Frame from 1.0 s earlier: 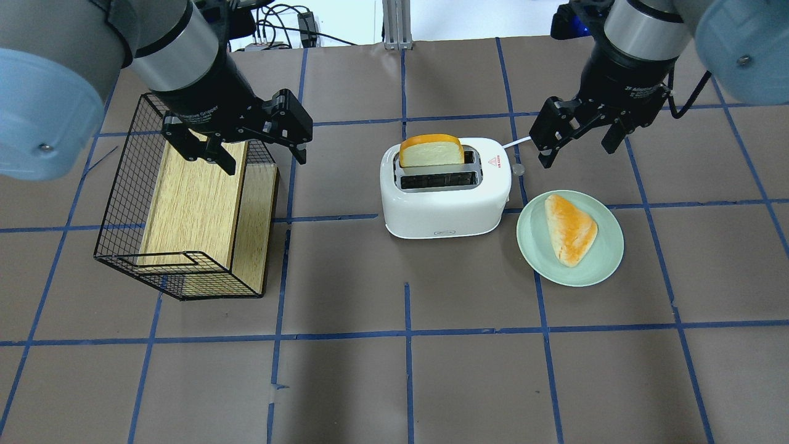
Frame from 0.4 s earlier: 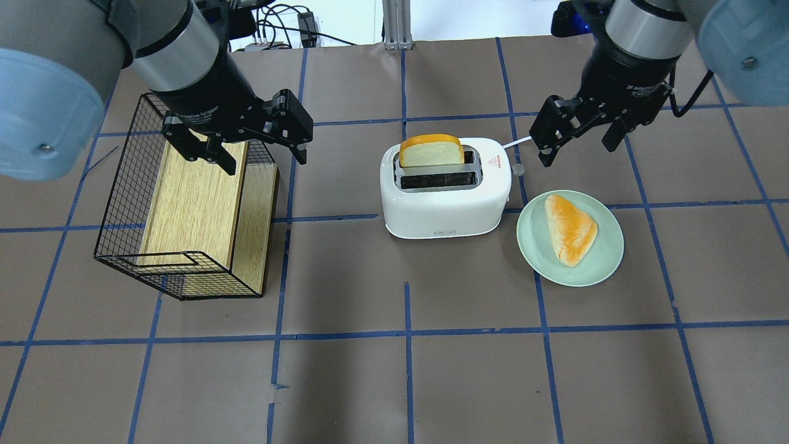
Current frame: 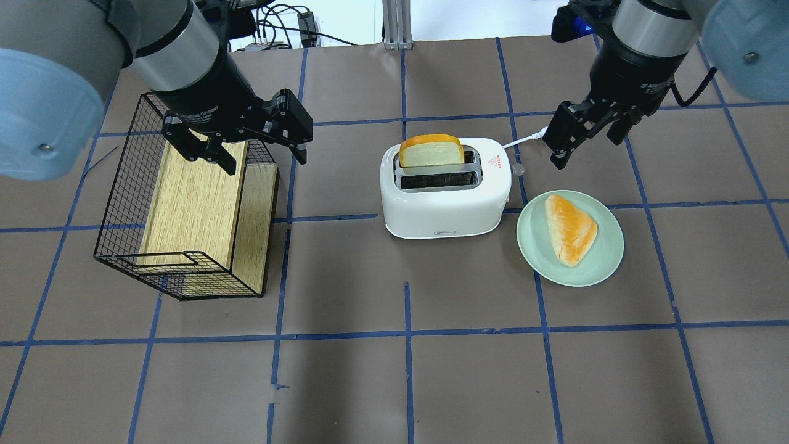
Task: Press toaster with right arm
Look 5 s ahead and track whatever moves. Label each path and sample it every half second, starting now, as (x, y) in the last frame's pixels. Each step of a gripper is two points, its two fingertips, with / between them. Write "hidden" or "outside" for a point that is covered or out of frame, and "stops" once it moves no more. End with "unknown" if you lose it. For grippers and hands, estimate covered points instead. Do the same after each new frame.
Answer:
robot's right gripper: (557, 164)/(609, 142) (591, 162)/(615, 120) (577, 155)/(586, 114) (541, 137)/(541, 119) (521, 148)/(520, 146) (521, 161)/(521, 161) (520, 172)/(520, 172) (523, 176)/(523, 176) stops

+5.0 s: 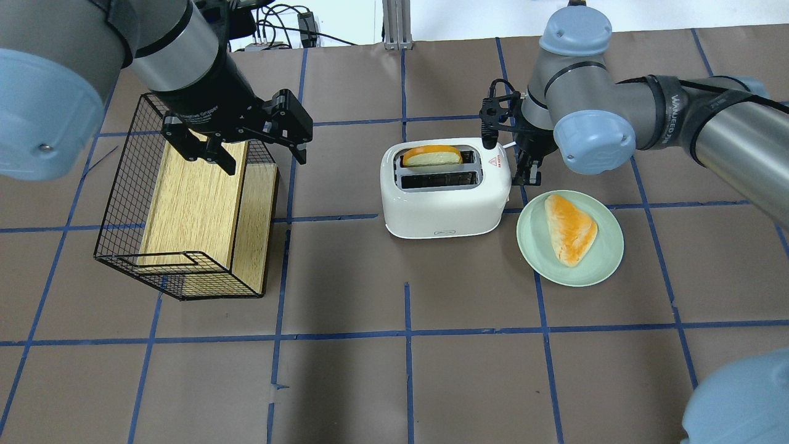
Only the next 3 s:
robot's right gripper: (520, 181)/(520, 181) (520, 185)/(520, 184) (522, 177)/(522, 175) (536, 166)/(549, 138) (561, 153)/(611, 125) (579, 158)/(641, 139) (573, 165)/(635, 148)

